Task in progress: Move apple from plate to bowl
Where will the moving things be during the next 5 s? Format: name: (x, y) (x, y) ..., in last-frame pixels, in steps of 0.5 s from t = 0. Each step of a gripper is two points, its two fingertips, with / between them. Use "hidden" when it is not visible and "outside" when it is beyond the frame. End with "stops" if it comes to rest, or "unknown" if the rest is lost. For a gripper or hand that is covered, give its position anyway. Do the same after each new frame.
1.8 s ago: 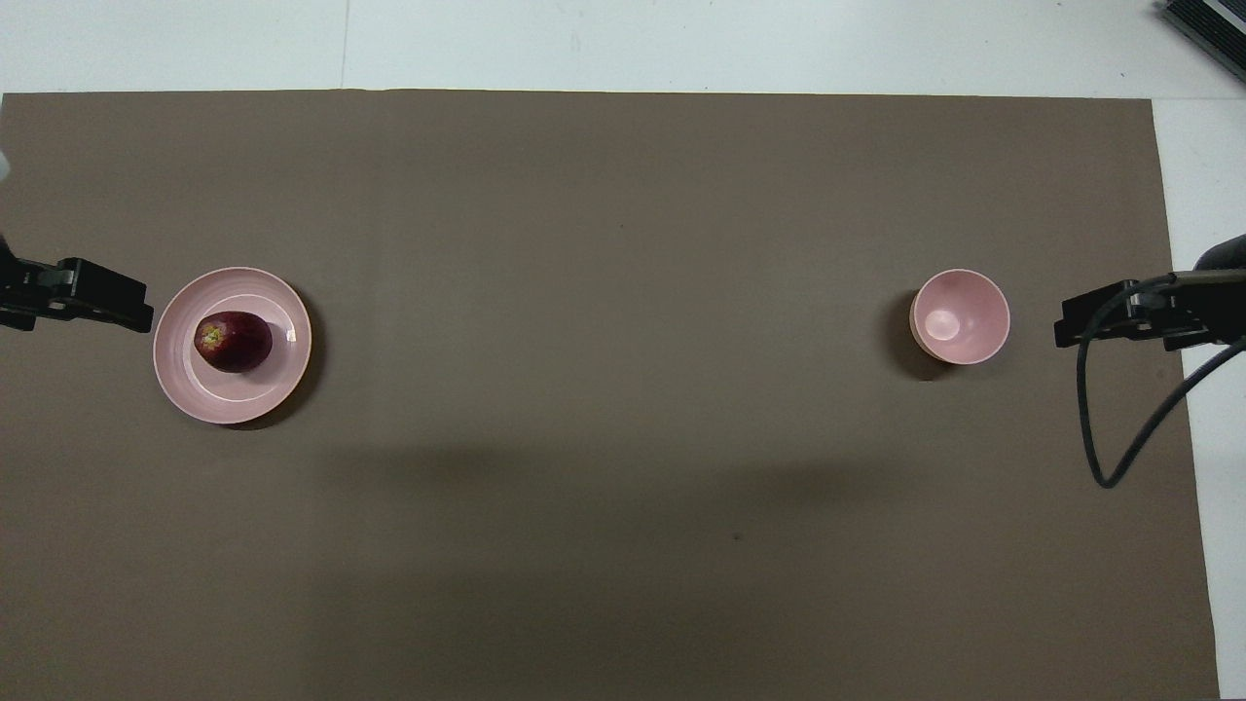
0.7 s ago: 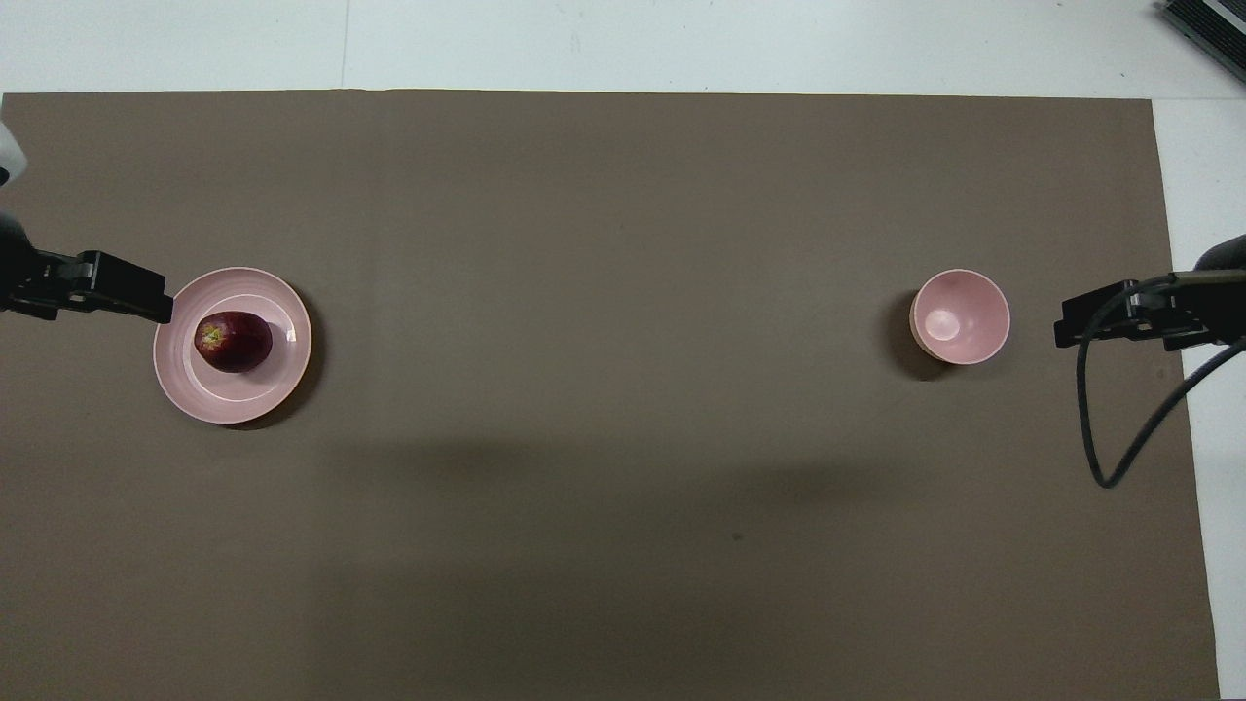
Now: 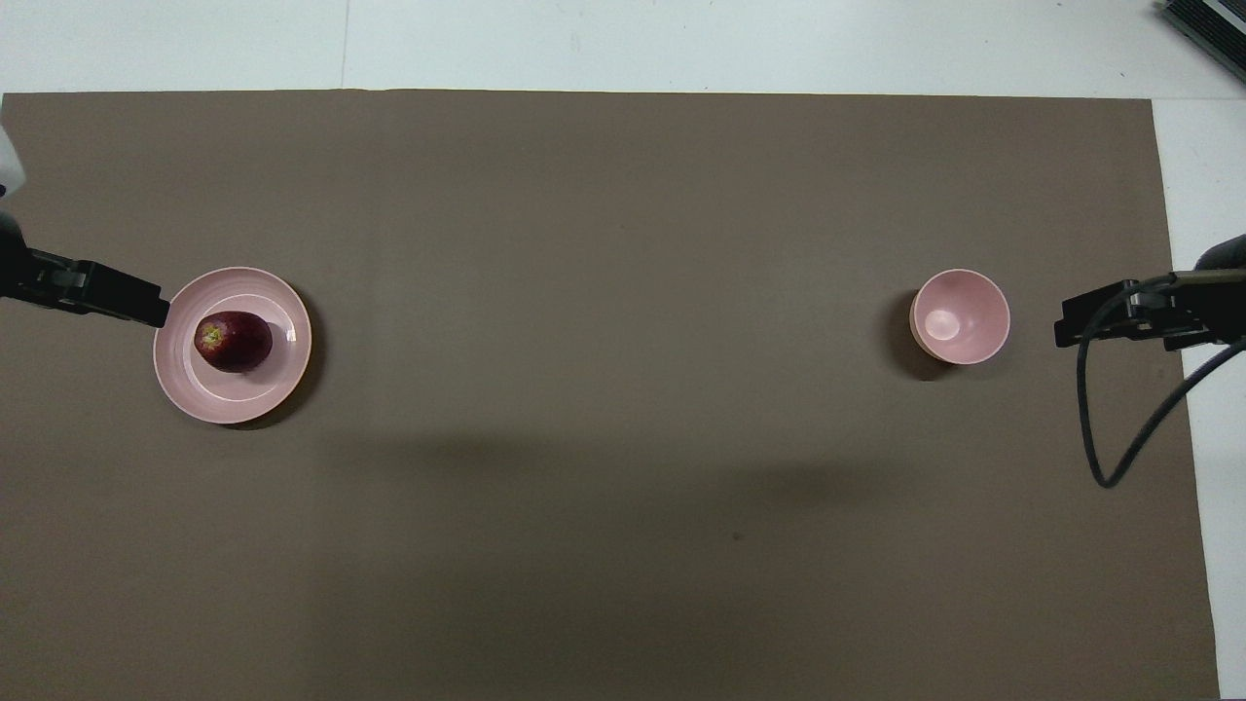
dark red apple: (234, 341) (234, 341) (234, 341) (234, 341) (234, 341) (234, 341) (234, 341) (233, 330) (266, 321) (374, 341) (461, 365)
robot's left gripper: (156, 312)/(50, 296) (158, 324)/(56, 302) (177, 327)/(82, 309) (196, 324)/(108, 312) (236, 327)/(160, 321) (256, 334)/(184, 329) (263, 335)/(196, 331) (258, 334)/(200, 330) (297, 312)/(237, 313) (406, 320)/(354, 342) (488, 346)/(436, 368)
robot's right gripper: (1165, 339)/(1064, 335) (1165, 339)/(1064, 335) (1165, 339)/(1064, 335) (1165, 339)/(1065, 335) (1165, 339)/(1065, 335) (1165, 339)/(1065, 335) (1165, 339)/(1065, 335) (1165, 339)/(1065, 334) (1167, 341)/(1067, 336) (1167, 360)/(1066, 355) (1107, 362)/(1019, 357)

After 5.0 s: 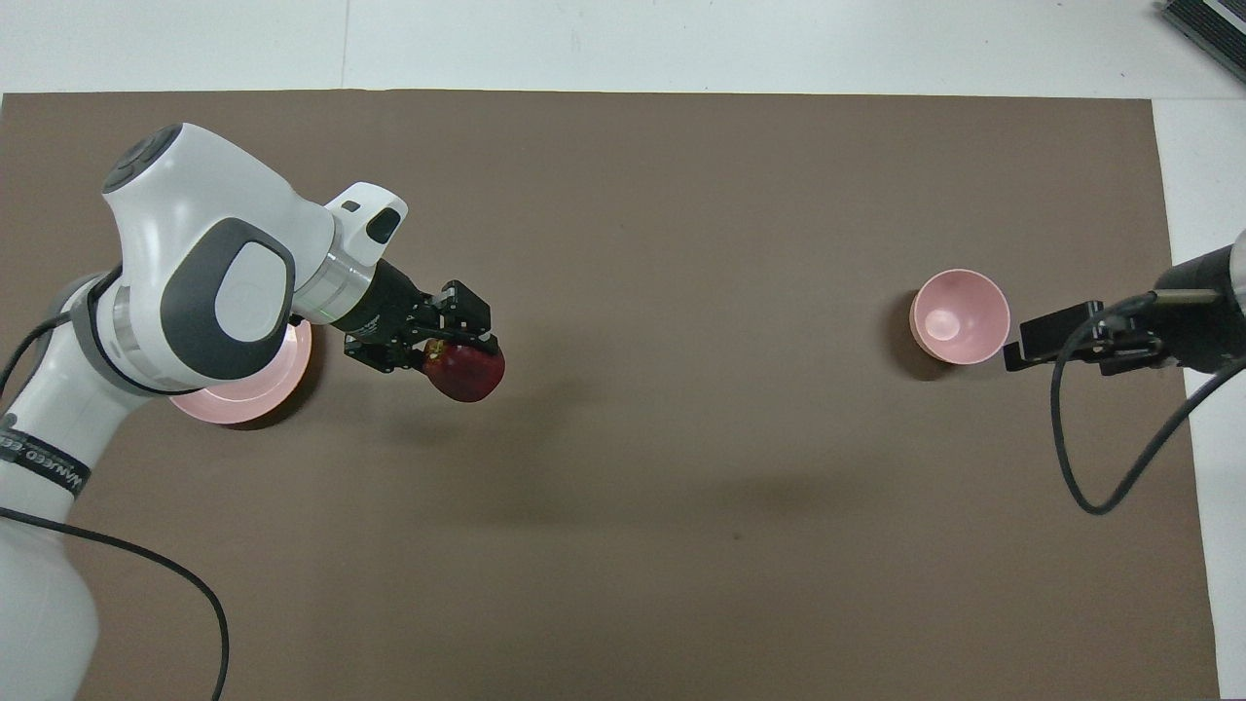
dark red apple: (463, 366) (529, 352) (605, 353) (690, 379) (766, 418) (807, 444) (819, 453) (821, 454) (826, 456) (850, 470) (903, 461)
robot's left gripper: (490, 346)/(438, 368) (540, 326)/(495, 364) (625, 314)/(590, 374) (712, 337)/(678, 405) (788, 376)/(752, 446) (832, 404)/(793, 473) (843, 412)/(803, 481) (843, 413)/(803, 482) (848, 409)/(803, 485) (839, 398)/(789, 479) (722, 366)/(664, 423)
robot's right gripper: (1105, 362)/(1017, 357) (983, 376)/(929, 383) (869, 375)/(840, 387) (832, 376)/(824, 394) (823, 399)/(822, 415) (812, 411)/(815, 427) (809, 426)/(814, 446) (810, 435)/(814, 457) (812, 436)/(815, 458) (836, 451)/(836, 476) (898, 450)/(880, 483)

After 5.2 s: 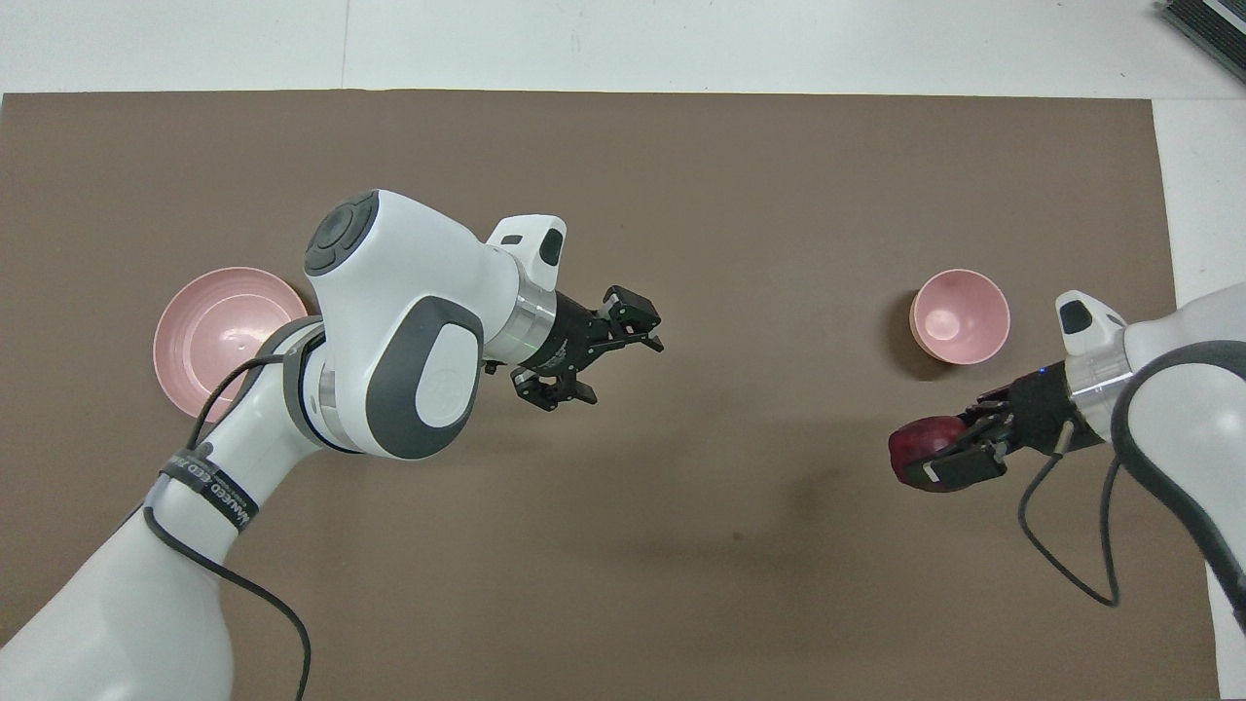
dark red apple: (933, 452) (957, 361) (978, 315) (969, 315) stops
robot's left gripper: (656, 344)/(596, 393) (550, 309)/(485, 345) (454, 276)/(388, 304) (386, 258)/(317, 281) (367, 255)/(299, 280) (320, 253)/(252, 284) (267, 244)/(188, 277) (252, 253)/(169, 287) (237, 263)/(150, 280) (167, 291)/(67, 291) (101, 326)/outside
robot's right gripper: (933, 437)/(907, 473) (978, 344)/(935, 389) (1001, 287)/(955, 337) (986, 288)/(948, 337) (989, 280)/(946, 338) (1009, 292)/(953, 345) (1032, 308)/(951, 319) (1090, 347)/(995, 337) (1143, 372)/(1043, 374) (1164, 379)/(1062, 381) (1194, 381)/(1092, 387)

